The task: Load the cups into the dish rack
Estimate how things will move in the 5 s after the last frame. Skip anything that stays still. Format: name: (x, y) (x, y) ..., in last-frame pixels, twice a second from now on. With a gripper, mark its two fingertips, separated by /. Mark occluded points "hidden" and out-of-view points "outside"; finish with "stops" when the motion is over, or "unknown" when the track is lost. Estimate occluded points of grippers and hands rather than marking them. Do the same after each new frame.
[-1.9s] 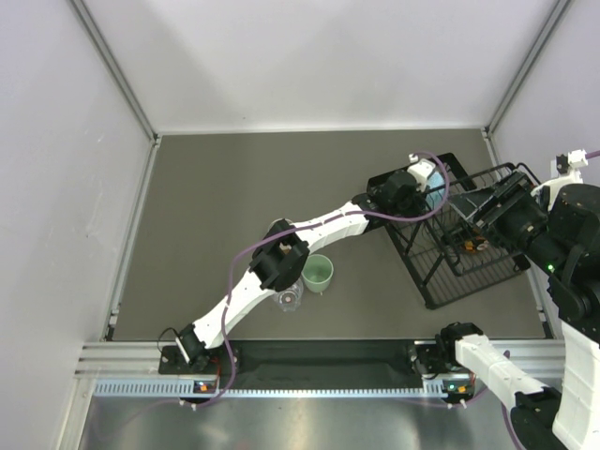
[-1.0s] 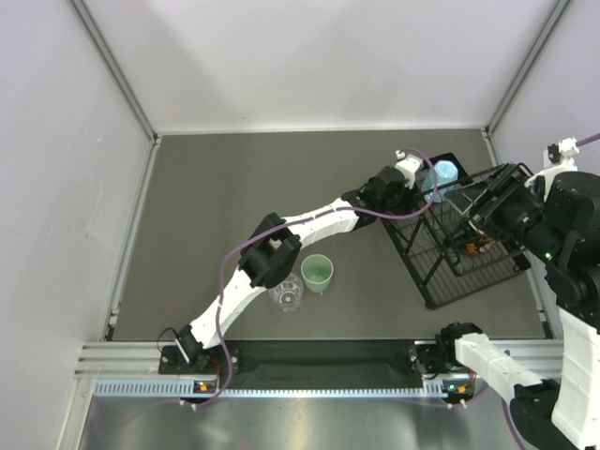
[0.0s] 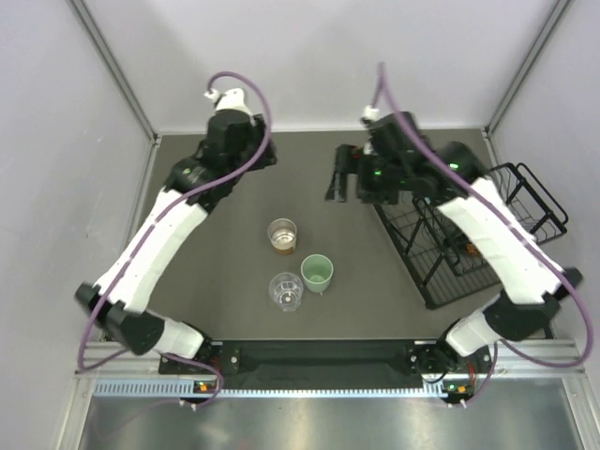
pale green cup: (317, 273) (317, 273) (317, 273) (317, 273) (318, 268) (322, 253) (353, 218) (361, 222) (355, 202) (354, 192) (362, 174)
robot's left gripper: (257, 151)/(274, 148) (202, 206)/(219, 197) (222, 219)/(237, 211) (237, 214)/(252, 206) (237, 212)/(255, 202) (248, 211)/(267, 199) (305, 178)/(315, 177) (327, 167)/(319, 179) (336, 177)/(325, 192) (343, 182)/(332, 197) (344, 162)/(338, 173)
robot's right gripper: (328, 199)/(361, 200) (285, 230)/(312, 222) (323, 261)/(341, 253) (323, 265)/(336, 259) (327, 268)/(331, 266) (334, 253)/(334, 253) (379, 208)/(379, 208) (385, 217)/(385, 217) (377, 196)/(377, 196) (374, 189)/(374, 189) (378, 174)/(378, 174)

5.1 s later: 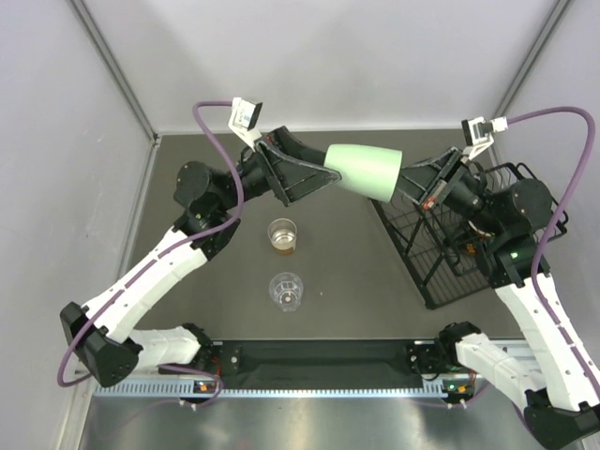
pale green cup: (363, 172) (368, 162) (370, 160) (374, 158) (380, 151) (392, 185) (411, 203) (409, 214) (407, 217) stops
robot's left gripper: (345, 160)/(340, 172) (348, 147)/(349, 158) (354, 142)/(356, 146) (352, 138)/(361, 143) (362, 133)/(385, 142) (384, 166)/(402, 180) (411, 182)/(422, 199) (410, 196)/(419, 213) (407, 201)/(417, 217) stops
robot's right gripper: (380, 170)/(380, 170) (384, 160)/(384, 160) (383, 161)/(383, 161) (386, 174)/(393, 175) (463, 202)/(483, 207) (495, 229)/(514, 237) (516, 241)/(529, 251) (519, 243)/(530, 253) (516, 245)/(526, 255) stops

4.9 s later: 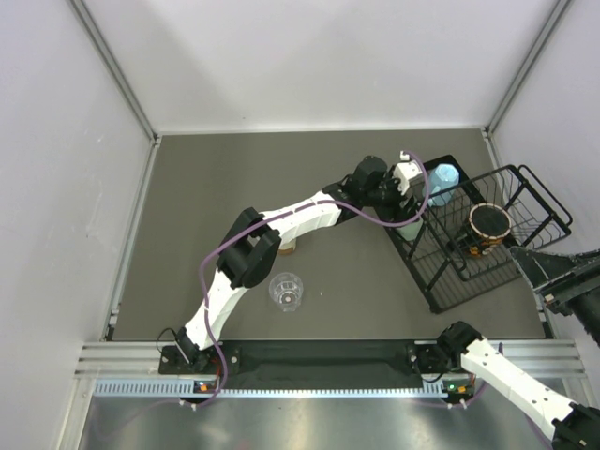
clear plastic cup: (286, 292) (286, 292) (286, 292) (286, 292) (286, 292) (286, 292) (286, 292) (293, 281) (322, 222) (368, 155) (383, 136)
robot's left gripper: (407, 201)/(419, 220) (398, 203)/(411, 225) (379, 175)/(395, 196) (291, 141)/(319, 148) (225, 188)/(258, 179) (200, 207)/(233, 191) (202, 210)/(234, 193) (200, 199)/(231, 180) (230, 146)/(250, 127) (303, 134)/(306, 120) (351, 138)/(349, 122)
robot's right gripper: (513, 246)/(523, 257) (505, 247)/(517, 258) (474, 244)/(491, 252) (378, 223)/(399, 222) (301, 224)/(321, 219) (288, 280)/(302, 271) (292, 288)/(301, 282) (301, 282)/(301, 282) (340, 212)/(340, 212) (391, 153)/(391, 153) (399, 135)/(399, 135)

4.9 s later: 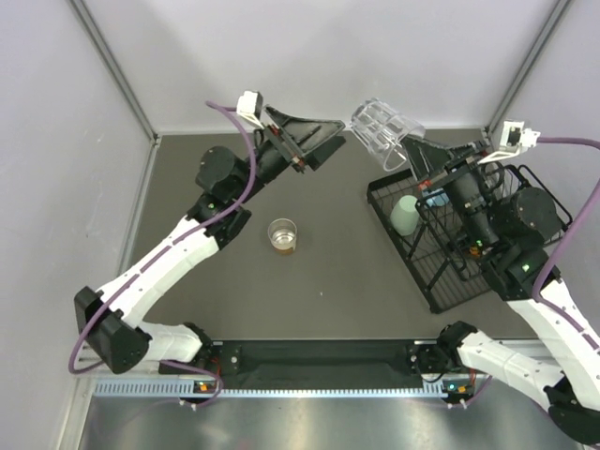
pale green cup: (405, 215) (405, 215) (405, 215) (405, 215) (405, 215) (405, 215) (405, 215) (406, 216) (418, 226) (430, 236) (432, 237)
clear plastic cup: (386, 134) (374, 141) (372, 141) (376, 138) (366, 140) (357, 152) (374, 186) (385, 193) (395, 202) (403, 209) (404, 209)
robot's left gripper: (343, 137)/(341, 122) (355, 130)/(351, 115) (359, 127)/(354, 112) (364, 126)/(362, 115) (354, 131)/(363, 122) (338, 133)/(360, 134) (367, 164)/(388, 173) (380, 171)/(400, 182) (394, 180)/(413, 191) (404, 194)/(422, 205) (406, 186)/(424, 198)
robot's right gripper: (404, 135)/(404, 135) (388, 141)/(388, 141) (387, 142)/(387, 142) (389, 138)/(389, 138) (379, 156)/(398, 155) (443, 167)/(475, 170) (471, 203)/(505, 208) (500, 214)/(529, 223) (496, 216)/(524, 226) (497, 221)/(523, 231) (496, 220)/(522, 231)

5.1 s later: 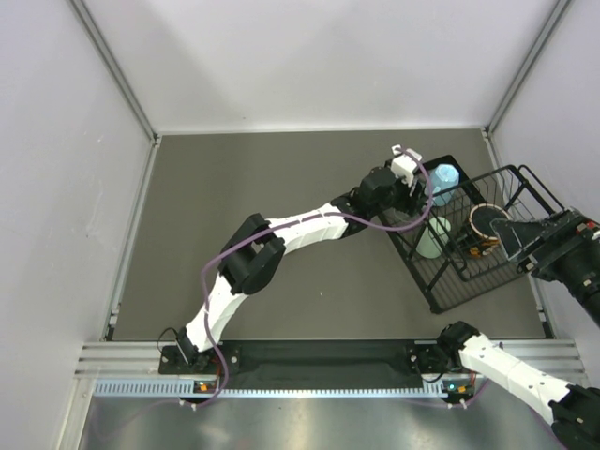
robot's left gripper: (407, 184)/(426, 197) (409, 193)/(425, 207) (408, 194)/(425, 207) (406, 192)/(427, 209) (402, 192)/(423, 209) (393, 185)/(414, 202) (319, 157)/(346, 165) (252, 192)/(276, 187) (226, 212)/(250, 203) (199, 239)/(222, 223) (200, 249)/(221, 231)
robot's right gripper: (495, 220)/(521, 230) (489, 218)/(515, 229) (478, 220)/(505, 230) (477, 220)/(504, 230) (476, 220)/(503, 230) (472, 216)/(501, 225) (442, 212)/(474, 216) (411, 205)/(443, 206) (360, 201)/(387, 200) (286, 216)/(307, 211) (287, 231)/(300, 228)

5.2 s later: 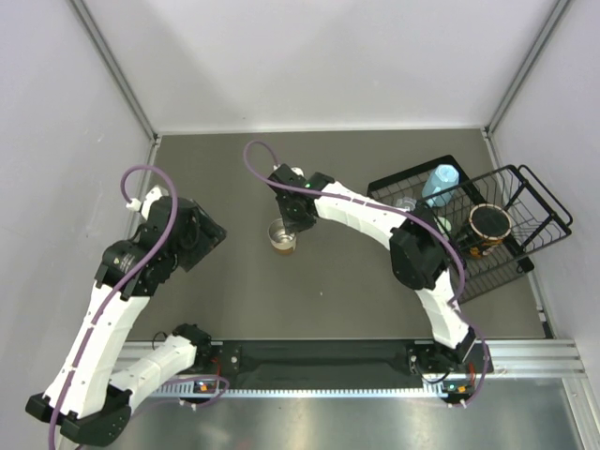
cream and brown metal cup: (282, 236) (288, 214) (344, 179) (399, 165) (417, 166) (408, 171) (405, 172) (402, 167) (387, 148) (372, 158) (377, 177)
robot's left gripper: (204, 250)/(224, 232) (217, 237)/(240, 218) (271, 173)/(285, 158) (352, 167)/(349, 146) (384, 161)/(377, 133) (395, 164)/(388, 135) (402, 168)/(396, 141) (404, 169)/(401, 148) (372, 126)/(382, 112) (352, 152)/(375, 151) (375, 160)/(398, 169)
robot's right gripper: (290, 233)/(297, 231) (295, 223)/(296, 223) (374, 153)/(374, 153) (434, 163)/(434, 163) (435, 168)/(435, 168) (428, 170)/(428, 170) (426, 169)/(427, 169) (423, 174)/(432, 170) (455, 196)/(480, 192) (528, 222)/(549, 228) (538, 236)/(556, 243)

